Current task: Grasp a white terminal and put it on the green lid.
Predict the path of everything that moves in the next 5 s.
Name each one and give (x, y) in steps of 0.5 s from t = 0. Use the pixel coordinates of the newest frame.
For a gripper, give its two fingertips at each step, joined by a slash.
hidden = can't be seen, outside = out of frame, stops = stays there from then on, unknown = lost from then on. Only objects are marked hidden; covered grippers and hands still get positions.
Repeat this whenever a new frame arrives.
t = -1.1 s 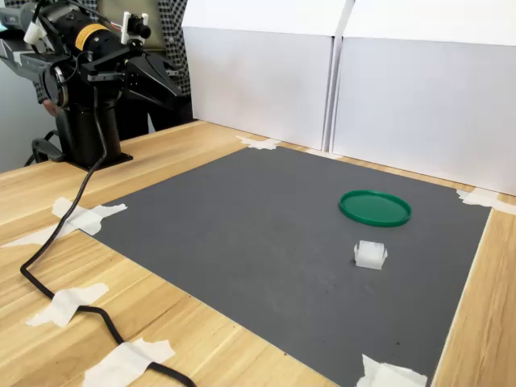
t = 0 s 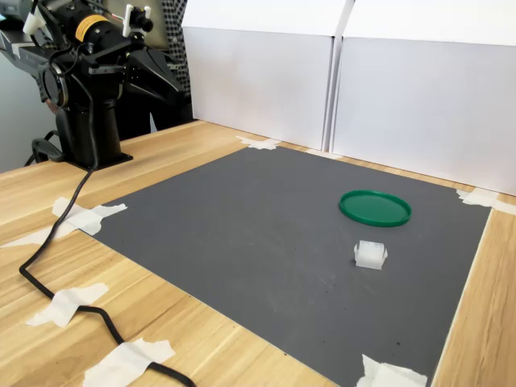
gripper: (181, 98)/(181, 98) (185, 83)/(185, 83) (202, 88)/(202, 88) (246, 115)/(233, 124) (295, 98)/(288, 113) (329, 147)/(339, 171) (359, 185)/(374, 217) (361, 218)/(374, 257) (358, 237)/(370, 279) (357, 246)/(367, 278) (363, 254)/(365, 261)

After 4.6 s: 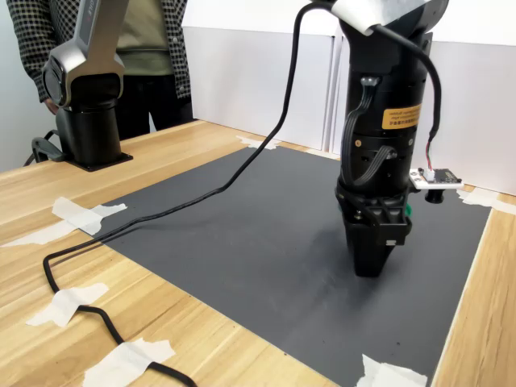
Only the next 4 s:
gripper: (358, 250)/(366, 274) (367, 246)/(369, 252) (379, 162)/(382, 165) (379, 166)/(383, 170) (373, 188)/(377, 192) (362, 183)/(377, 200) (400, 110)/(416, 116) (346, 43)/(346, 43) (202, 15)/(202, 15)

